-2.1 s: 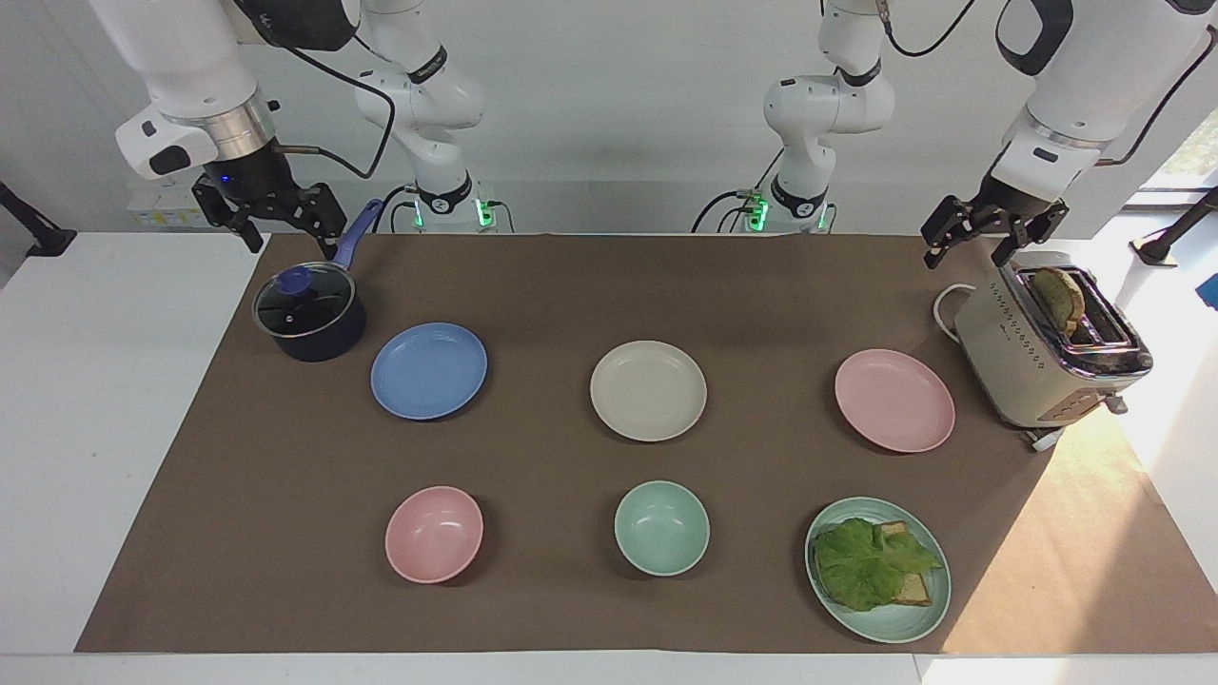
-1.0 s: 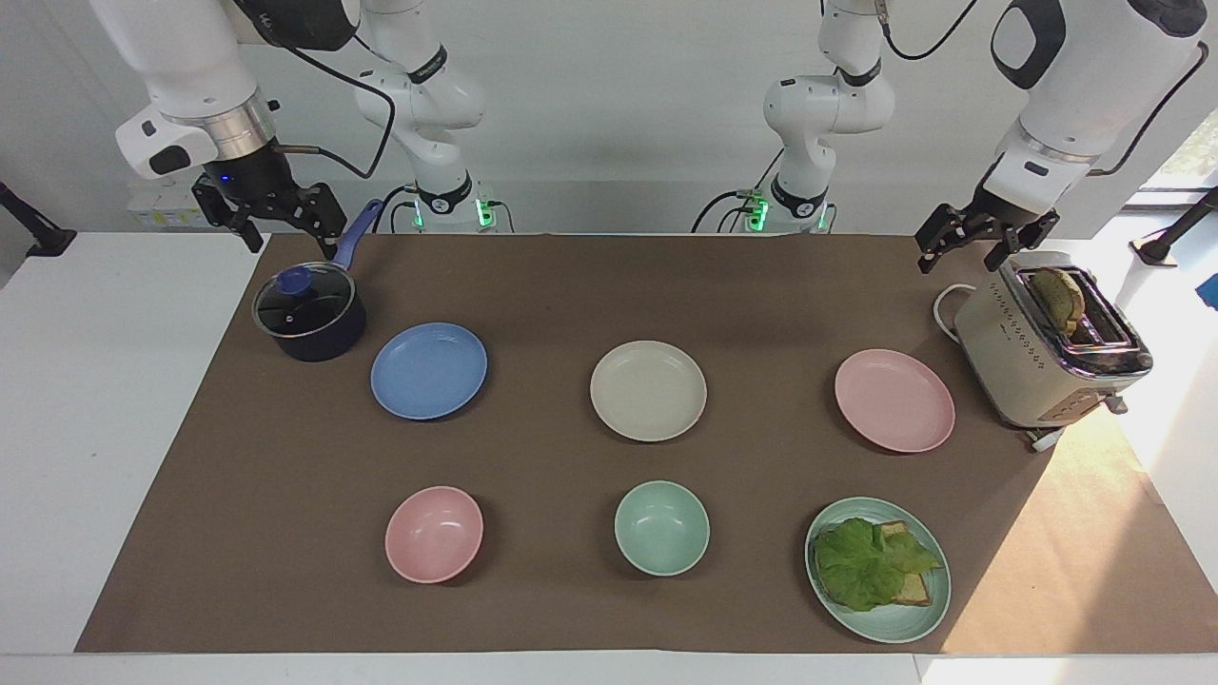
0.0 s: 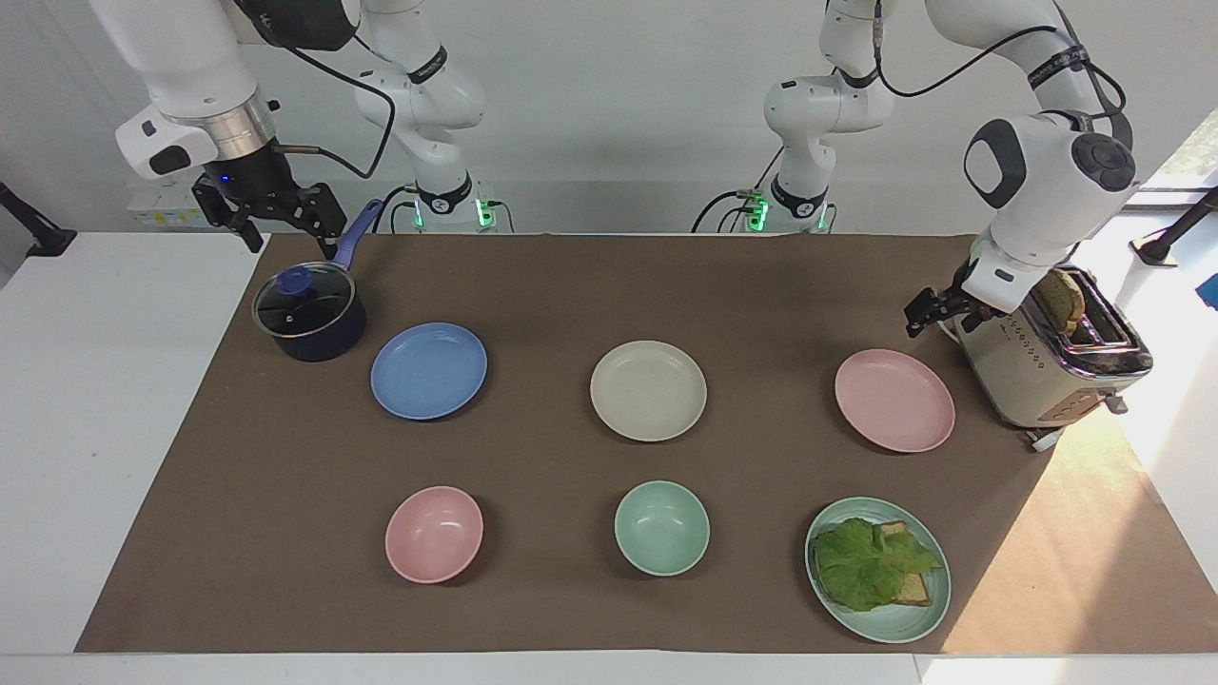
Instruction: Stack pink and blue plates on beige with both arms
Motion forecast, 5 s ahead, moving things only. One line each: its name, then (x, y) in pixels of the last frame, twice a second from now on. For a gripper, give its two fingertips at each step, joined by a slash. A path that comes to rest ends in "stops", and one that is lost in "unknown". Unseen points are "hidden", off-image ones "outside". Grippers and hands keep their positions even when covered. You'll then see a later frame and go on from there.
pink plate: (894, 400) (894, 400) (894, 400) (894, 400) (894, 400) (887, 392) (876, 380) (842, 373) (721, 376) (664, 384) (649, 388)
robot's left gripper: (914, 331)/(966, 325) (914, 366)/(962, 359) (911, 379)/(957, 371) (907, 387)/(951, 379) (912, 390)/(936, 386) (926, 384)/(931, 383) (930, 361)/(932, 360) (875, 349)/(878, 348) (772, 354)/(774, 353) (711, 362)/(719, 360) (721, 375)/(764, 364)

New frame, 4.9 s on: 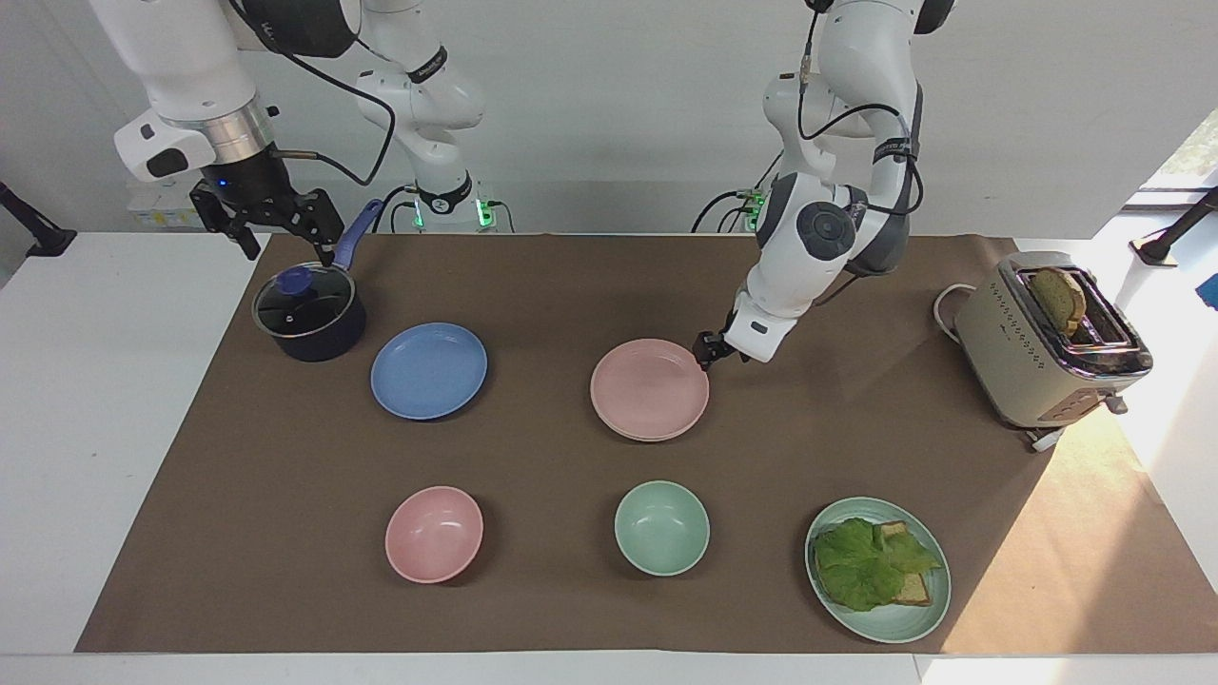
blue plate: (428, 371) (428, 371) (428, 371) (428, 371) (428, 371) (433, 377) (467, 374) (579, 365) (644, 365) (648, 382) (649, 388)
robot's left gripper: (709, 370)/(748, 361) (822, 393)/(870, 380) (886, 356)/(944, 348) (912, 299)/(977, 295) (921, 272)/(988, 267) (934, 272)/(1000, 265) (934, 272)/(1000, 265) (934, 272)/(1000, 265) (925, 271)/(992, 266) (922, 272)/(989, 267) (944, 273)/(1011, 267)
robot's right gripper: (258, 255)/(327, 262) (283, 315)/(344, 315) (335, 360)/(383, 359) (358, 372)/(396, 371) (373, 375)/(389, 375) (385, 372)/(387, 372) (427, 361)/(430, 361) (520, 360)/(523, 359) (586, 363)/(588, 362) (589, 378)/(591, 378) (574, 379)/(610, 375)

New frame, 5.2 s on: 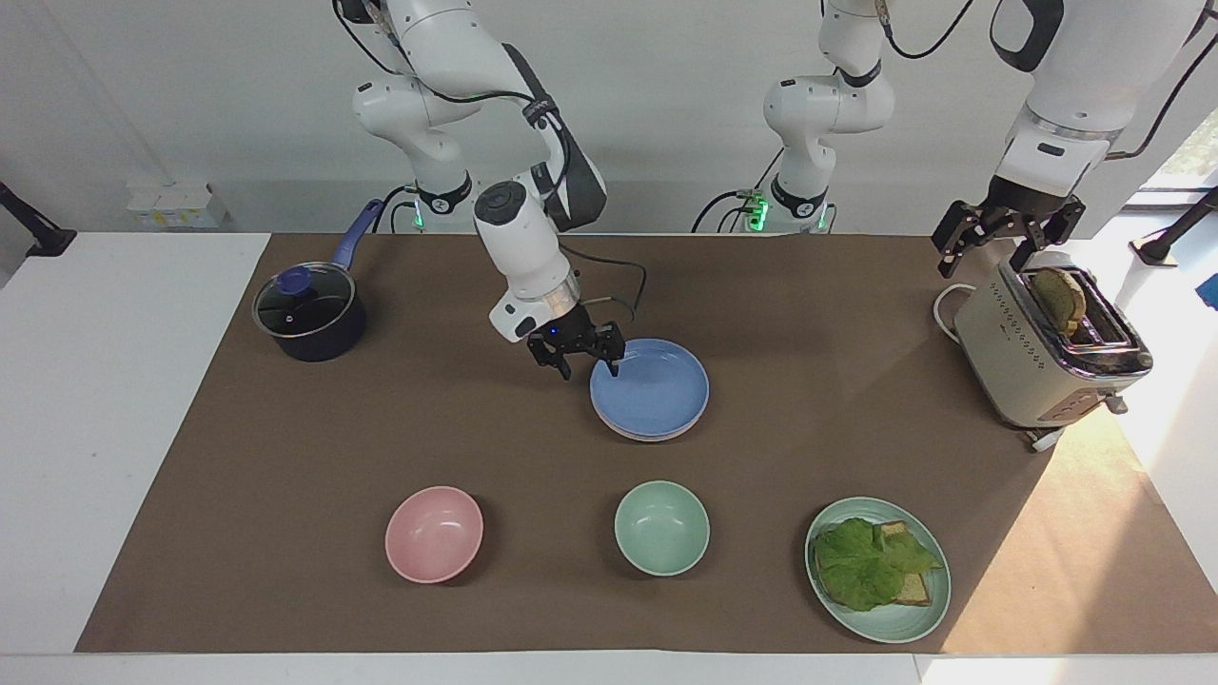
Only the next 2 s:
robot's right gripper: (570, 377)/(612, 373) (452, 360)/(505, 363) (306, 309)/(367, 316) (260, 249)/(327, 259) (261, 236)/(330, 245)

